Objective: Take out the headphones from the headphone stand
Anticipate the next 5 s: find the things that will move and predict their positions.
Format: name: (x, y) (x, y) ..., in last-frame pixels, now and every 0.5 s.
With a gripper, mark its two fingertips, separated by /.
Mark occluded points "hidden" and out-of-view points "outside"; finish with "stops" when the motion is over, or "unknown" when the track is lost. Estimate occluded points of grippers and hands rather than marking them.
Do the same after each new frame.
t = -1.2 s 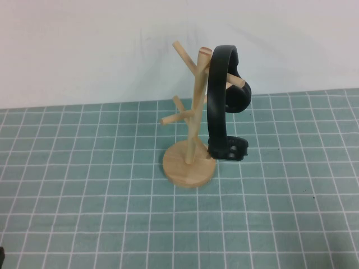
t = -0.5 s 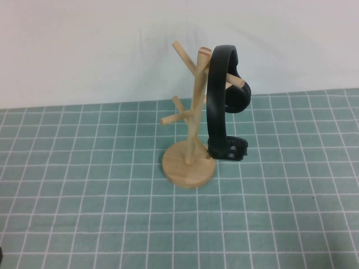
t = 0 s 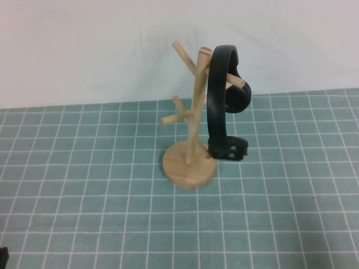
black headphones: (228, 103) (228, 103) (228, 103) (228, 103) (228, 103) (233, 102) (232, 85) (291, 111) (319, 169) (305, 184) (303, 182)
robot's right gripper: outside outside outside outside (218, 104)/(239, 102) (201, 86)/(208, 87) (190, 57)/(190, 57) (271, 97)/(272, 97) (279, 145)/(279, 145) (264, 120)/(279, 128) outside

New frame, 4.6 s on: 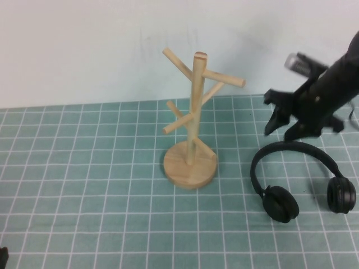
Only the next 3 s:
robot's right gripper: (273, 109)/(290, 116) outside outside outside outside outside outside

